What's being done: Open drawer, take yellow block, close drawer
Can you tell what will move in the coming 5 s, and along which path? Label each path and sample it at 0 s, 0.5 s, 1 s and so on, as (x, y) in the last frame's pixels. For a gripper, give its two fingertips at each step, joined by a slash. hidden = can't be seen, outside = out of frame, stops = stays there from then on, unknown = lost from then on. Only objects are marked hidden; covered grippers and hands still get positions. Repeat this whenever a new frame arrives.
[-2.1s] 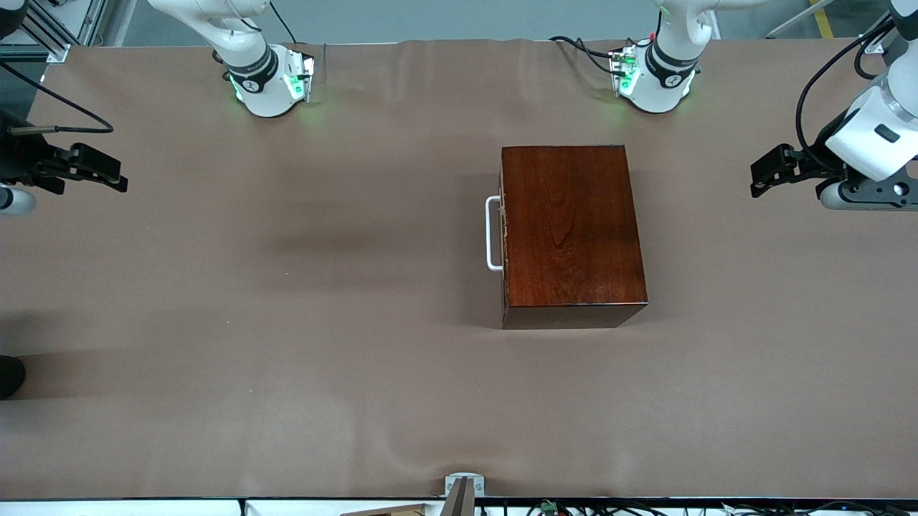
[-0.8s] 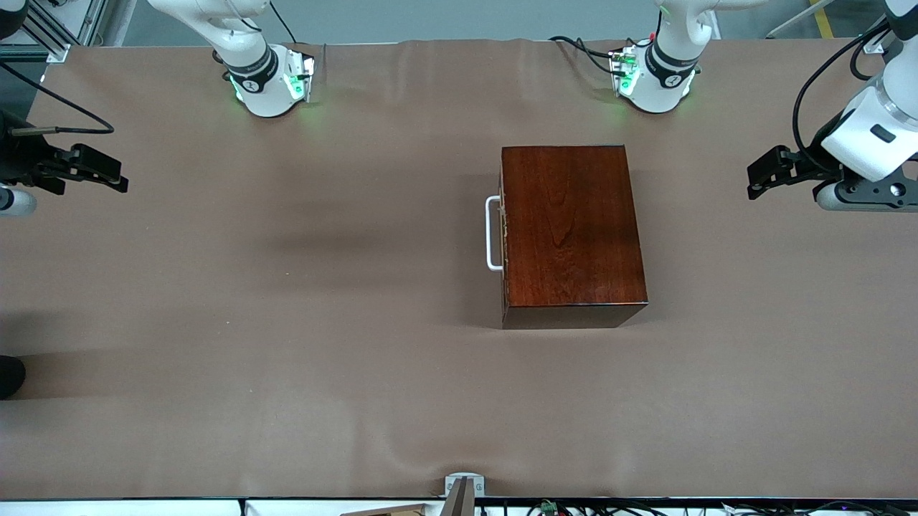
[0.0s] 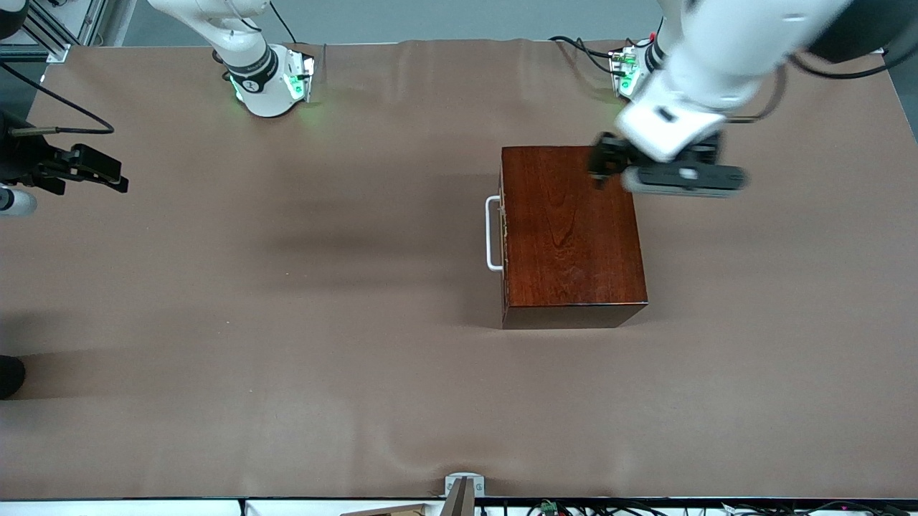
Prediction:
wooden drawer with white handle: (561, 235) (561, 235) (561, 235) (561, 235) (561, 235) (561, 235) (561, 235) (553, 235) (540, 235) (527, 235) (507, 235)
yellow block: hidden hidden hidden hidden hidden hidden hidden hidden hidden (506, 238) (487, 238)
robot's left gripper: (599, 186)/(657, 189) (469, 161)/(522, 164) (444, 172)/(490, 174) (448, 198)/(490, 199) (450, 215)/(490, 213) (454, 220)/(493, 219) (452, 225)/(490, 224) (447, 231)/(485, 228) (433, 237)/(473, 235) (416, 236)/(455, 236) (396, 232)/(436, 234)
robot's right gripper: (67, 189)/(125, 187) (68, 189)/(126, 187) (74, 192)/(132, 189) (80, 193)/(138, 190) (87, 195)/(144, 193) (108, 191)/(164, 195) (128, 188)/(182, 198) (147, 188)/(197, 206) (171, 187)/(214, 213) (184, 190)/(218, 224) (194, 191)/(222, 230)

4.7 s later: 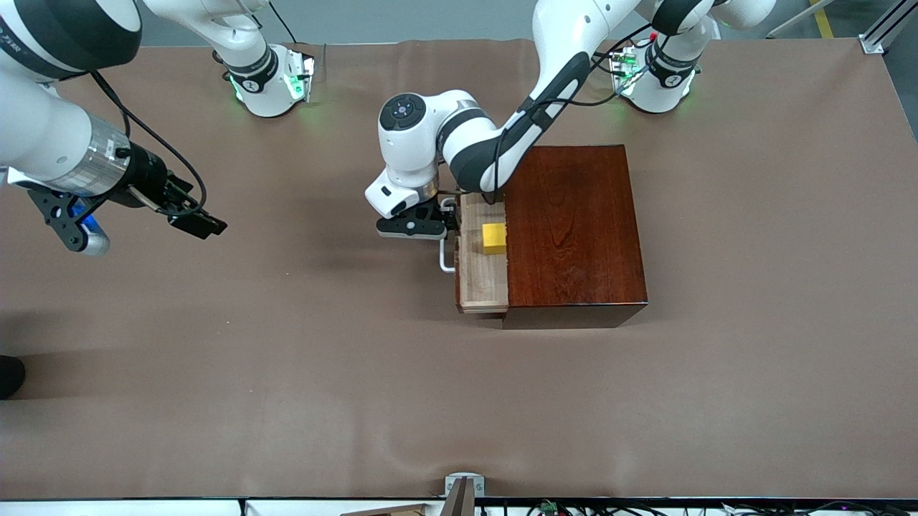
wooden drawer with white handle: (515, 235) (502, 235) stops
yellow block: (495, 238) (482, 238) stops
robot's left gripper: (403, 234)/(443, 236) (389, 230)/(430, 233) (378, 227)/(419, 232) (366, 223)/(408, 228) (427, 209)/(477, 206) (577, 210)/(634, 210) (727, 179)/(790, 182) (752, 186)/(812, 190) (748, 218)/(807, 223) stops
robot's right gripper: (191, 191)/(222, 227) (201, 192)/(227, 232) (253, 205)/(271, 250) (289, 220)/(300, 267) (297, 220)/(304, 269) (353, 222)/(357, 271) (402, 216)/(408, 262) (446, 222)/(451, 264) (457, 219)/(462, 260) (465, 213)/(471, 252) (478, 211)/(483, 246)

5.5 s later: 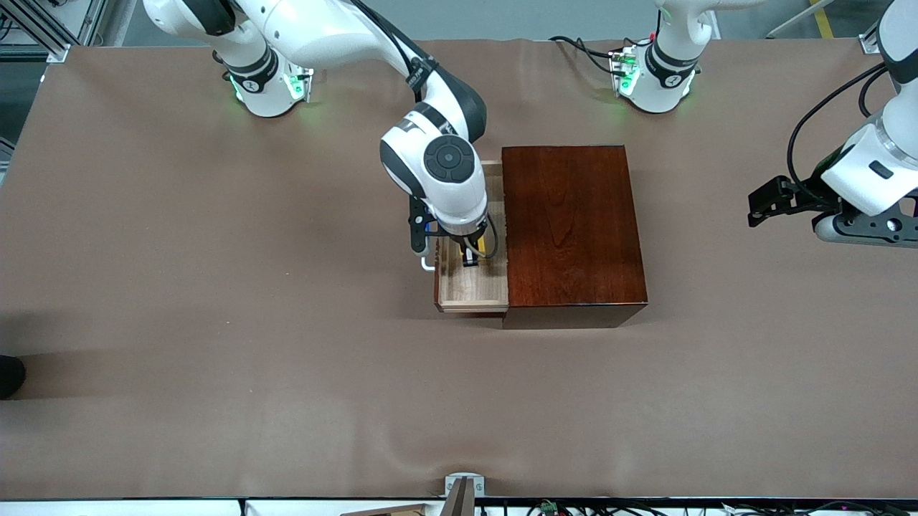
wooden drawer with white handle: (496, 235) (496, 235) (496, 235) (496, 235) (496, 235) (496, 235) (496, 235) (496, 235) (497, 235) (524, 235) (550, 235)
yellow block: (476, 238) (446, 240) (386, 263) (310, 300) (213, 330) (173, 342) (180, 344) (187, 338) (195, 338) (204, 338) (212, 337)
robot's left gripper: (753, 223)/(813, 227) (751, 222)/(810, 227) (724, 216)/(784, 225) (625, 183)/(682, 204) (527, 159)/(572, 190) (433, 155)/(454, 193) (416, 193)/(417, 233) (422, 212)/(420, 250) (433, 218)/(431, 255) (461, 216)/(458, 253) (492, 214)/(490, 252)
robot's right gripper: (470, 236)/(472, 259) (448, 222)/(455, 247) (371, 262)/(384, 286) (300, 300)/(318, 319) (197, 330)/(220, 339) (163, 346)/(188, 347) (173, 350)/(198, 347) (179, 341)/(203, 340) (189, 341)/(212, 341) (202, 339)/(224, 339) (204, 339)/(228, 339)

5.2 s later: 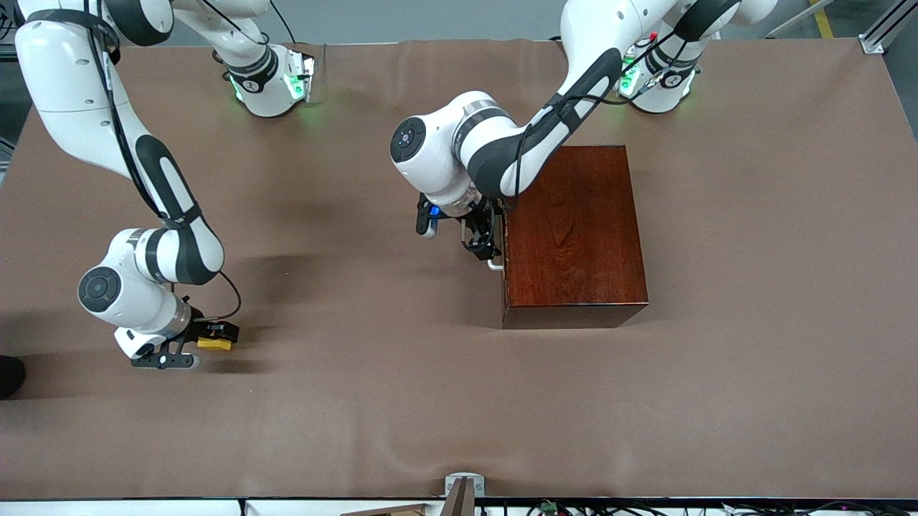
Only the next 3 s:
robot's left gripper: (499, 215)/(497, 253) (486, 218)/(487, 255) (448, 204)/(471, 234) (518, 204)/(569, 220) (653, 195)/(717, 194) (728, 185)/(788, 186) (753, 182)/(812, 184)
robot's right gripper: (198, 338)/(232, 338) (198, 337)/(234, 338) (198, 328)/(235, 327) (184, 308)/(225, 307) (159, 264)/(206, 260) (117, 208)/(171, 204) (71, 178)/(133, 175)

